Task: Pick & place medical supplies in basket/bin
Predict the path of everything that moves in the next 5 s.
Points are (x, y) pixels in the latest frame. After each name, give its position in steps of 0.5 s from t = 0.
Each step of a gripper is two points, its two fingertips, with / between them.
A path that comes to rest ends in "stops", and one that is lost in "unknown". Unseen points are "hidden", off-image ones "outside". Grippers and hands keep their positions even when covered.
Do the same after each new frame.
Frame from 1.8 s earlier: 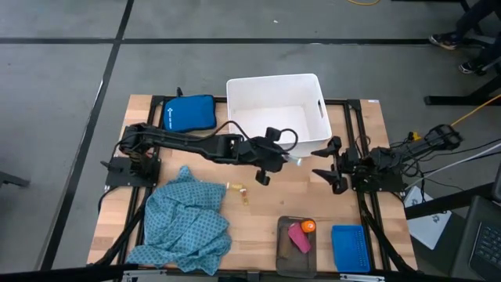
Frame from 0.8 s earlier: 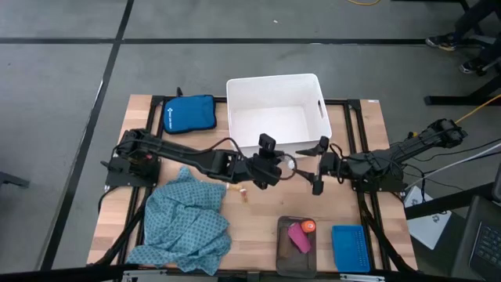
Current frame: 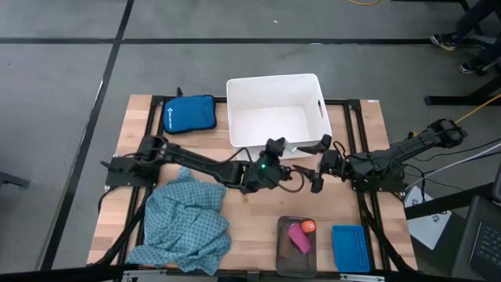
small clear bottle with pale cap: (289, 147) (290, 148) (290, 147) (290, 148) (291, 152) (292, 154) (291, 154) (295, 164) (306, 190) (328, 221) (345, 237)
robot's left gripper: (283, 143)/(282, 146) (283, 151)/(282, 153) (283, 154)/(282, 156) (282, 153)/(282, 155) (284, 157)/(283, 159) (284, 158)/(284, 160) (283, 158)/(282, 161) (256, 151)/(257, 159) (251, 150)/(252, 158) (264, 155)/(264, 163) (266, 161)/(266, 169)
robot's right gripper: (293, 165)/(297, 148) (293, 162)/(298, 146) (293, 161)/(299, 145) (293, 161)/(299, 145) (293, 163)/(298, 147) (294, 159)/(297, 150) (294, 159)/(296, 151) (293, 166)/(294, 159) (302, 198)/(300, 191) (330, 222)/(331, 218) (352, 235)/(355, 232)

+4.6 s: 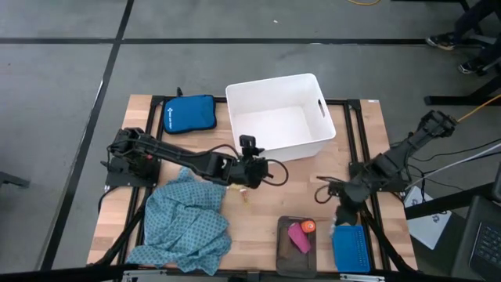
small clear bottle with pale cap: (333, 227) (348, 240) hidden hidden hidden hidden hidden hidden hidden hidden hidden
robot's left gripper: (265, 156)/(266, 164) (266, 161)/(266, 169) (266, 164)/(266, 172) (267, 167)/(266, 175) (259, 167)/(259, 175) (254, 171)/(254, 179) (257, 167)/(257, 175) (246, 140)/(247, 148) (243, 129)/(244, 136) (243, 134)/(244, 142) (244, 135)/(245, 147)
robot's right gripper: (336, 226)/(338, 222) (354, 237)/(358, 234) (356, 246)/(360, 242) (357, 250)/(365, 242) (335, 247)/(338, 238) (334, 254)/(335, 244) (331, 252)/(332, 243) (325, 248)/(326, 238) stops

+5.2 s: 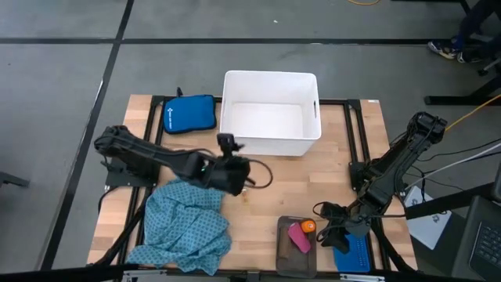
small amber vial with red band: (244, 197) (244, 197) hidden hidden hidden hidden hidden hidden hidden (247, 214) (247, 213)
robot's left gripper: (245, 145)/(248, 158) (232, 185)/(233, 198) (231, 188)/(232, 200) (235, 185)/(234, 196) (234, 183)/(233, 194) (235, 184)/(234, 195) (236, 184)/(235, 195) (236, 182)/(235, 193) (233, 182)/(233, 188) (235, 181)/(235, 186) (240, 181)/(240, 186)
robot's right gripper: (322, 245)/(323, 236) (320, 244)/(321, 234) (317, 241)/(318, 231) (317, 241)/(318, 232) (317, 241)/(317, 231) (317, 242)/(317, 232) (316, 241)/(317, 231) (316, 241)/(316, 231) (316, 241)/(316, 231) (316, 241)/(316, 231) (306, 237)/(303, 224)

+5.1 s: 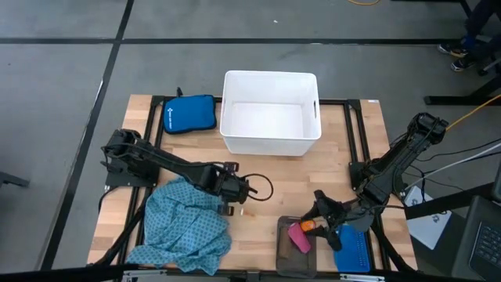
small yellowish bottle: hidden hidden hidden hidden hidden (266, 190) (267, 190) (267, 190) (269, 192) (272, 197) (277, 206)
robot's left gripper: (242, 182)/(242, 187) (259, 182)/(258, 188) (263, 181)/(262, 187) (263, 181)/(262, 187) (264, 181)/(263, 187) (265, 179)/(264, 185) (266, 180)/(265, 186) (266, 180)/(264, 186) (266, 180)/(264, 189) (255, 163)/(253, 177) (249, 164)/(248, 177)
robot's right gripper: (303, 233)/(300, 220) (292, 213)/(293, 199) (274, 201)/(277, 187) (269, 200)/(272, 187) (268, 200)/(271, 186) (267, 199)/(269, 185) (267, 197)/(269, 187) (267, 196)/(268, 189) (267, 196)/(268, 189) (268, 197)/(269, 190) (282, 208)/(282, 202)

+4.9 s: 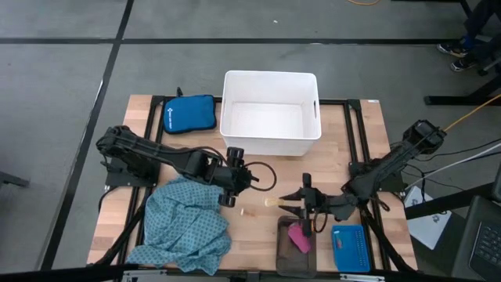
small yellowish bottle: (274, 202) (294, 234) (320, 262) (330, 262) (338, 259) (346, 255) stops
robot's left gripper: (249, 163)/(248, 176) (249, 168)/(247, 180) (252, 168)/(250, 180) (252, 168)/(250, 180) (252, 169)/(250, 181) (252, 169)/(250, 181) (246, 179)/(244, 191) (251, 174)/(248, 187) (255, 174)/(253, 187) (257, 158)/(257, 170) (261, 176)/(259, 189)
robot's right gripper: (279, 206)/(280, 199) (298, 233)/(297, 228) (321, 258)/(321, 254) (345, 260)/(347, 256) (347, 250)/(350, 246) (351, 255)/(357, 246) (350, 255)/(356, 246) (333, 238)/(332, 230) (320, 162)/(328, 150) (313, 154)/(322, 143) (307, 154)/(315, 142)

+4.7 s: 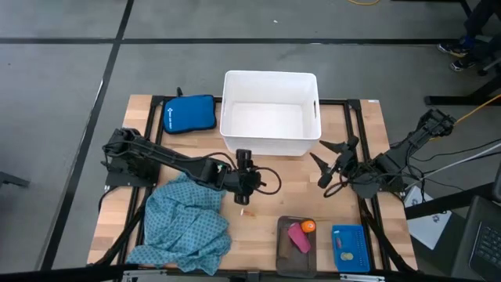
small amber vial with red band: (247, 213) (247, 213) hidden hidden hidden hidden hidden (268, 183) (271, 173) stops
robot's left gripper: (259, 160)/(260, 172) (256, 185)/(254, 197) (251, 196)/(251, 208) (248, 199)/(248, 210) (250, 204)/(249, 215) (248, 205)/(247, 212) (256, 195)/(256, 201) (268, 168)/(268, 174) (273, 158)/(273, 165) stops
robot's right gripper: (311, 153)/(320, 141) (306, 154)/(314, 142) (303, 159)/(310, 146) (303, 159)/(310, 146) (303, 162)/(309, 148) (302, 162)/(309, 148) (302, 163)/(308, 150) (293, 181)/(295, 165) (284, 179)/(286, 163) (281, 180)/(282, 165) (280, 176)/(281, 166)

